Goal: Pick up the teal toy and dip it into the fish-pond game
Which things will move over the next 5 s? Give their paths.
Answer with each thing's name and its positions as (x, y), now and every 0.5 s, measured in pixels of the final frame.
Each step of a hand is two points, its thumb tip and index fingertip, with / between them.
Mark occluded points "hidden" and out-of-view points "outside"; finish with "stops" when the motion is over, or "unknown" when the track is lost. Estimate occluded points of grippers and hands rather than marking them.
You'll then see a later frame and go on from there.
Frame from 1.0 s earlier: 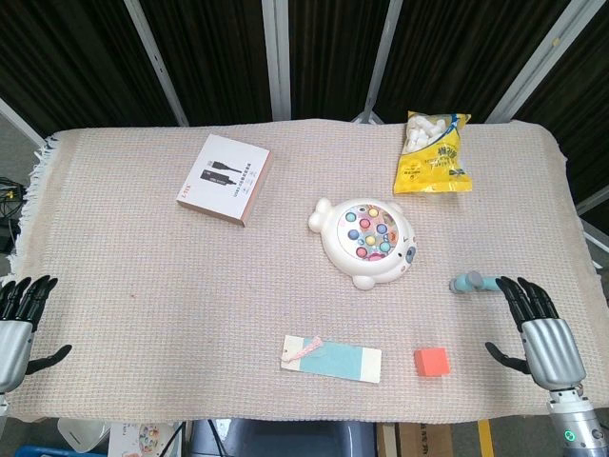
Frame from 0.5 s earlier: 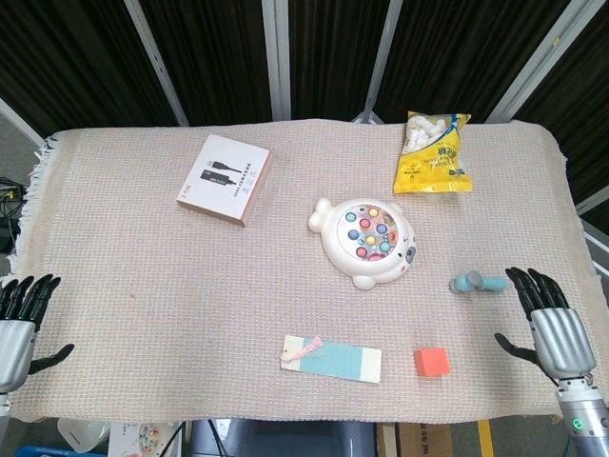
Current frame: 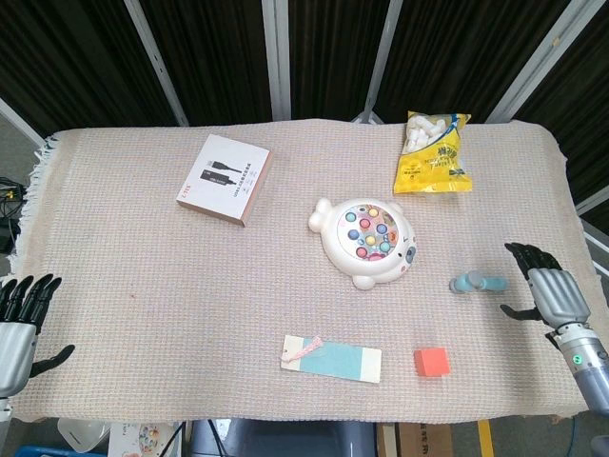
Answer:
teal toy hammer: (476, 283) (476, 283) (476, 283) (476, 283) (476, 282) (468, 273) (425, 252) (397, 241) (389, 237) (388, 241) (391, 236)
left robot hand: (74, 346)/(62, 278) (78, 347)/(67, 279) (79, 346)/(70, 279) (80, 346)/(71, 279) (80, 346)/(71, 279) (82, 346)/(73, 279) stops
right robot hand: (501, 306)/(505, 245) (482, 295)/(478, 257) (474, 290)/(466, 267) (475, 288)/(468, 272) (476, 287)/(473, 270) (469, 281)/(469, 268) (429, 260)/(427, 247) (401, 248)/(399, 235) (394, 244)/(391, 232) (392, 247)/(389, 234) (398, 242)/(394, 229)

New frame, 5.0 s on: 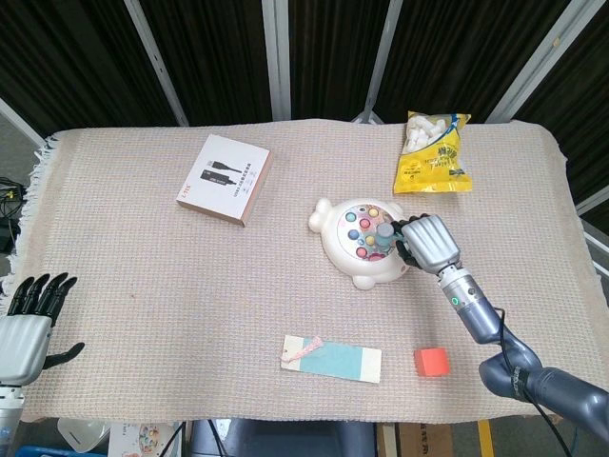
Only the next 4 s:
teal toy hammer: (391, 236) (390, 239) (410, 233) (442, 251) (455, 258) (462, 274) (461, 270) (460, 266) (459, 260)
right robot hand: (398, 242)/(394, 229) (396, 246)/(392, 234) (419, 240)/(415, 228) (447, 258)/(445, 246) (459, 265)/(460, 253) (466, 287)/(459, 266) (465, 282)/(455, 255) (464, 273)/(456, 244) (462, 265)/(455, 239)

